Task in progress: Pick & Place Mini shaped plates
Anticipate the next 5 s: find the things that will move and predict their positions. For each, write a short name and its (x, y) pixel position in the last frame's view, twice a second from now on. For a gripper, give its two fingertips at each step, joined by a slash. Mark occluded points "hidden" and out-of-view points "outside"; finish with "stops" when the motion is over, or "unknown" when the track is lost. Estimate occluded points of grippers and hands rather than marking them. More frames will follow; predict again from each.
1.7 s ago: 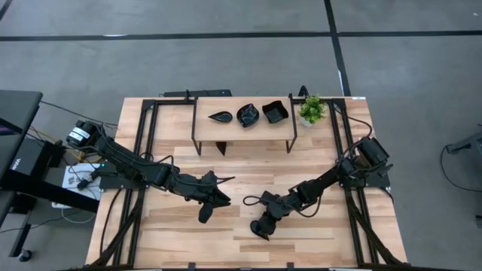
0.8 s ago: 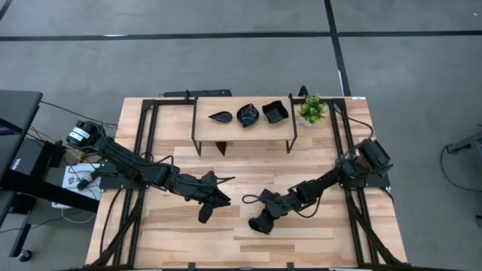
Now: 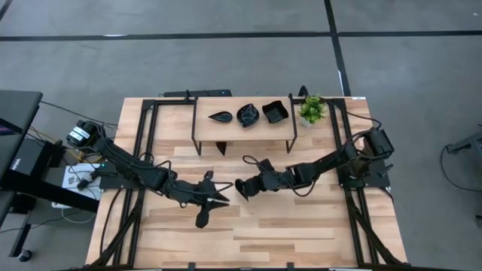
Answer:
black teardrop-shaped mini plate: (241, 189) (241, 175) (241, 164) (239, 165) (237, 167) (237, 169) stops
robot's left gripper: (229, 201)/(229, 205) (229, 180)/(231, 187) (230, 180)/(234, 184) (233, 176)/(237, 178) (233, 172)/(237, 175) (234, 173)/(238, 176) (233, 174)/(237, 176) (233, 171)/(237, 173) stops
robot's right gripper: (244, 183)/(244, 183) (244, 167)/(244, 167) (245, 159)/(245, 159) (243, 159)/(243, 159) (242, 162)/(242, 162) (242, 164)/(242, 164) stops

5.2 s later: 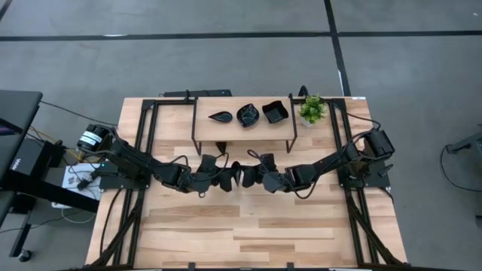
black teardrop-shaped mini plate: (236, 172) (236, 173) (237, 178) (235, 191) (231, 202) (230, 204) (231, 205) (233, 206) (230, 215) stops
robot's left gripper: (234, 169)/(237, 171) (234, 170)/(237, 171) (235, 173)/(237, 174) (235, 185)/(236, 187) (232, 197)/(232, 199) (232, 199)/(233, 201) (232, 199)/(233, 201) (235, 201)/(236, 203) (232, 210)/(233, 211) stops
robot's right gripper: (241, 166)/(241, 166) (241, 166)/(241, 166) (241, 163)/(243, 162) (245, 177)/(246, 174) (246, 195)/(246, 192) (243, 201)/(243, 197) (242, 200)/(242, 191) (239, 205)/(240, 197) (238, 209)/(238, 201) stops

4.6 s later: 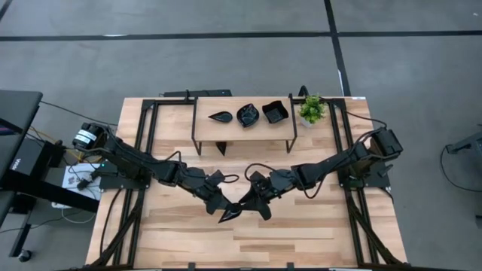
black teardrop-shaped mini plate: (230, 212) (231, 212) (232, 212) (232, 212) (236, 216) (235, 211) (230, 190) stops
robot's left gripper: (233, 207)/(234, 209) (233, 207)/(234, 209) (234, 206)/(234, 208) (235, 201)/(236, 205) (237, 193)/(238, 201) (234, 178)/(233, 189) (221, 182)/(222, 194) (215, 181)/(216, 195) (219, 195)/(218, 207) (221, 193)/(219, 205) (222, 192)/(221, 203)
robot's right gripper: (239, 208)/(238, 203) (239, 207)/(239, 204) (238, 206)/(238, 205) (238, 206)/(238, 205) (239, 207)/(239, 206) (239, 206)/(239, 205) (236, 187)/(236, 187) stops

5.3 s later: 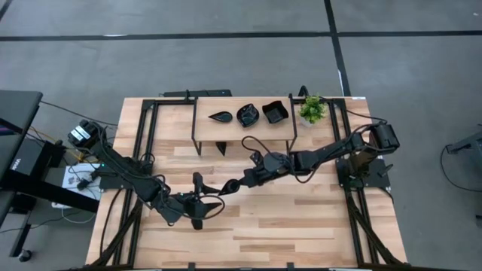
black teardrop-shaped mini plate: (230, 187) (229, 184) (229, 184) (228, 184) (228, 184) (228, 185) (241, 186) (251, 191) stops
robot's left gripper: (222, 192)/(222, 203) (225, 189)/(225, 199) (227, 189)/(226, 198) (228, 188)/(227, 194) (227, 190)/(227, 193) (227, 192)/(227, 192) (227, 192)/(227, 192) (228, 193)/(228, 194) (231, 192)/(232, 195) (237, 204)/(237, 205) (233, 209)/(233, 211)
robot's right gripper: (236, 183)/(236, 183) (235, 180)/(236, 180) (235, 180)/(236, 180) (235, 180)/(235, 180) (234, 180)/(234, 180) (234, 180)/(234, 180) (235, 182)/(236, 181) (237, 185)/(239, 184) (253, 178)/(254, 176) (271, 195)/(272, 192) (269, 191)/(270, 188)

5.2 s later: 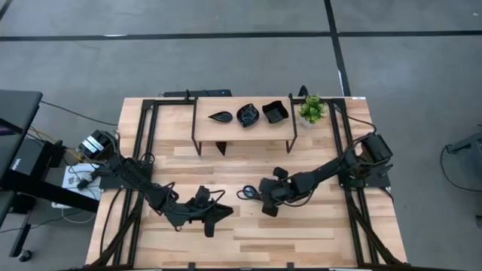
robot's left gripper: (233, 210)/(233, 212) (233, 210)/(233, 212) (233, 211)/(234, 212) (231, 216)/(232, 217) (230, 218)/(230, 220) (235, 207)/(235, 209) (252, 182)/(253, 184) (259, 171)/(260, 174) (268, 189)/(268, 193) (255, 203)/(256, 206) (248, 201)/(248, 205)
robot's right gripper: (264, 193)/(265, 190) (253, 201)/(254, 198) (263, 200)/(263, 197) (249, 207)/(250, 204) (242, 209)/(242, 206) (257, 202)/(257, 199) (291, 192)/(290, 188) (297, 185)/(296, 181) (300, 181)/(300, 177) stops

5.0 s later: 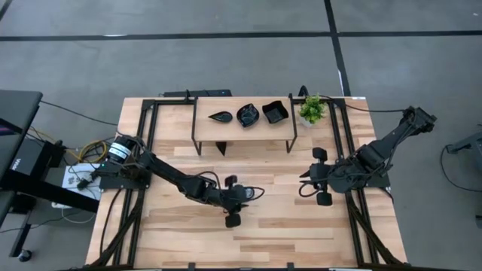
robot's left gripper: (248, 201)/(248, 205) (254, 198)/(254, 202) (250, 199)/(251, 203) (250, 199)/(251, 203) (252, 197)/(252, 201) (256, 196)/(257, 198) (248, 201)/(249, 208) (252, 203)/(253, 210) (249, 199)/(250, 206) stops

